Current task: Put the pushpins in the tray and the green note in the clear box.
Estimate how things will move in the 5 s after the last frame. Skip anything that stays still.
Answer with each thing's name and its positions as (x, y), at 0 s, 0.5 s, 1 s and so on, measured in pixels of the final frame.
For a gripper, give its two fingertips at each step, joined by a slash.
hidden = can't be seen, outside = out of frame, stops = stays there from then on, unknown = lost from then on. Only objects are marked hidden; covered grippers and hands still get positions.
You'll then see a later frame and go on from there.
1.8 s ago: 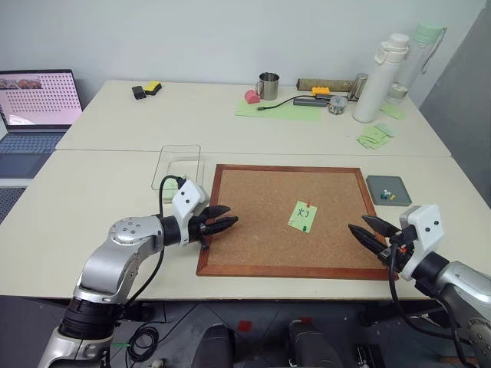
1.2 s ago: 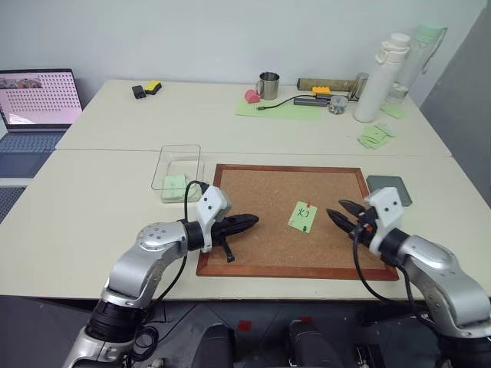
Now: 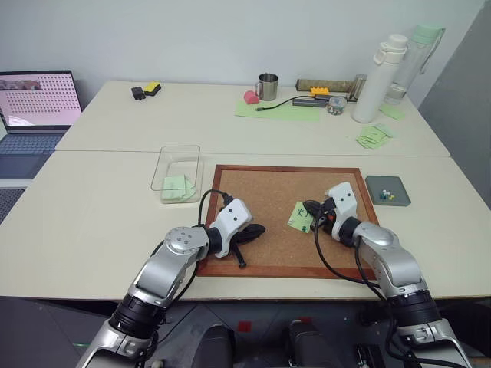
red pushpin: (307, 205) (314, 195) hidden hidden hidden (376, 187) (375, 188) (377, 188) (377, 189) hidden hidden
green pushpin: (304, 228) (303, 228) (302, 229) (300, 229) (298, 229) (298, 229) (297, 230) (298, 231) (297, 228) (328, 195) hidden
left gripper: (265, 230)/(263, 227) (265, 230)/(263, 227) (262, 232)/(260, 230) (259, 234)/(257, 232) stops
right gripper: (303, 204)/(305, 202) (310, 194)/(313, 192) (353, 182)/(356, 179) (376, 178)/(378, 176) (374, 179)/(376, 177) (374, 178)/(382, 173) (322, 208)/(331, 199) (294, 227)/(301, 218) (292, 227)/(295, 223) (324, 193)/(326, 191) (360, 182)/(363, 179)

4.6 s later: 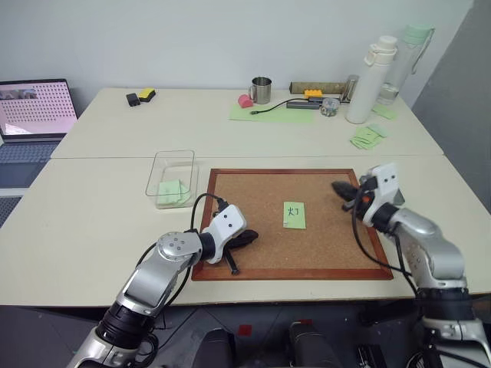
green paper note: (294, 215) (293, 215) (291, 215) (290, 215) (289, 215) (296, 199) (306, 194) (283, 193) (277, 194) (268, 202) (288, 208)
green pushpin: (335, 186) hidden hidden (371, 189) (370, 189) (372, 190) (375, 192) stops
clear pushpin: (286, 224) (285, 224) (283, 224) (282, 224) (280, 222) (286, 206) (295, 209) (275, 214) (270, 217) (272, 210) hidden
left gripper: (259, 235)/(256, 233) (257, 236)/(255, 234) (256, 237)/(253, 234) (255, 237)/(252, 234) (254, 237)/(252, 235) (255, 238)/(253, 235) (269, 189)/(269, 186) (287, 195)/(286, 192) (288, 197)/(287, 194) (278, 202)/(276, 200) (298, 211)/(295, 208)
right gripper: (331, 185)/(334, 182) (367, 181)/(370, 179) (322, 200)/(328, 193) (277, 220)/(286, 210) (273, 222)/(276, 219) (279, 206)/(282, 203) (290, 211)/(292, 207) (268, 217)/(270, 213) (263, 220)/(264, 215) (267, 213)/(268, 208) (358, 186)/(360, 183)

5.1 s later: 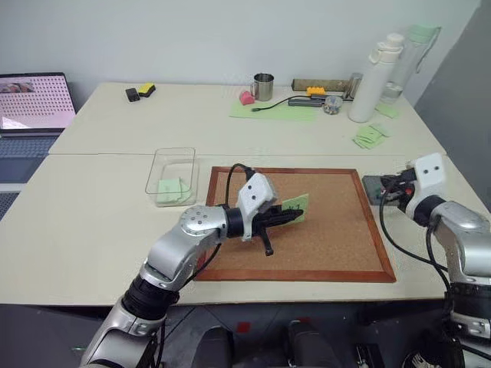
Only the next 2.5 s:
green paper note: (293, 209) (291, 209) (284, 202) (276, 195) (269, 189) (199, 153)
left gripper: (303, 212)/(301, 210) (300, 213)/(298, 211) (293, 206)/(291, 204) (286, 199)/(284, 198) (279, 193)/(277, 192) (209, 156)/(207, 154)
right gripper: (381, 180)/(383, 177) (376, 180)/(378, 178) (377, 173)/(385, 170) (377, 166)/(393, 162) (378, 158)/(401, 153) (325, 199)/(338, 175)

